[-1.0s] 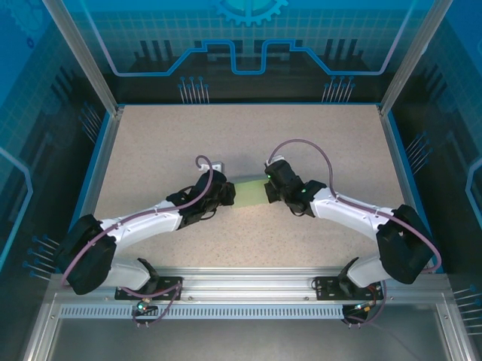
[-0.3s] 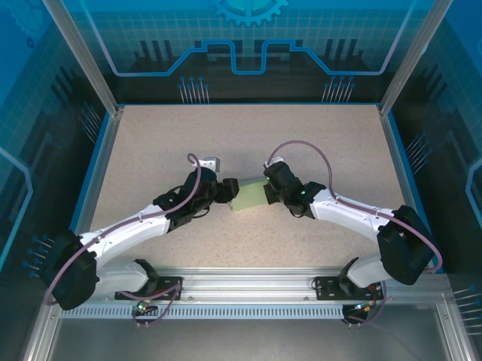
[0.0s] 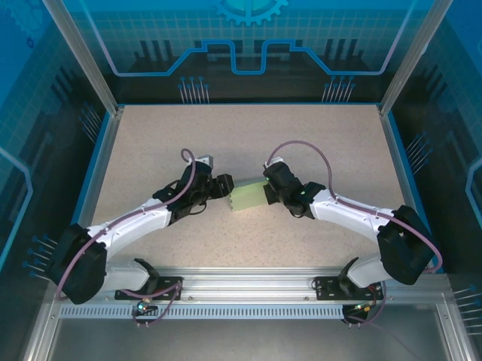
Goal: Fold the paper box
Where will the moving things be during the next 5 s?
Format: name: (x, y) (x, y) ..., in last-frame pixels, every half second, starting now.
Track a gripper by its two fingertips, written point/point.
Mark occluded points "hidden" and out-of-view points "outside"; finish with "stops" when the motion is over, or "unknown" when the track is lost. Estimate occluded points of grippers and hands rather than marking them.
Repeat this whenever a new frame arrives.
light green paper box: (250, 193) (251, 193) (252, 193) (252, 193) (253, 193) (253, 193) (253, 194) (252, 185) (253, 159) (252, 168) (255, 178)
robot's left gripper: (215, 184)/(230, 181) (222, 191)/(234, 188) (225, 191)/(235, 188) (225, 191)/(235, 188) (225, 191)/(235, 189) (222, 191)/(237, 188) (226, 193)/(238, 190) (230, 188)/(239, 186) (231, 170)/(241, 168) (231, 175)/(243, 174) (229, 183)/(244, 181)
robot's right gripper: (274, 184)/(274, 184) (274, 184)/(274, 183) (271, 187)/(280, 183) (272, 177)/(284, 173) (268, 181)/(275, 180) (270, 180)/(279, 179) (268, 182)/(277, 180) (265, 178)/(274, 176) (261, 150)/(269, 149) (267, 177)/(276, 176) (276, 180)/(287, 179)

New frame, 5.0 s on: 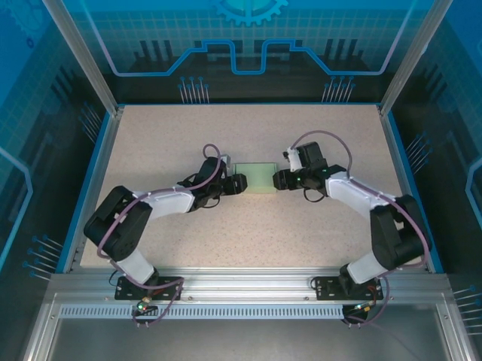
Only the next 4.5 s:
robot's left gripper: (229, 183)/(244, 181) (204, 159)/(225, 160) (172, 170)/(201, 171) (148, 170)/(176, 167) (154, 171)/(180, 170) stops
robot's right gripper: (276, 181)/(286, 179) (307, 159)/(326, 154) (321, 177)/(351, 174) (326, 180)/(354, 180) (320, 171)/(348, 170) (314, 171)/(340, 169) stops

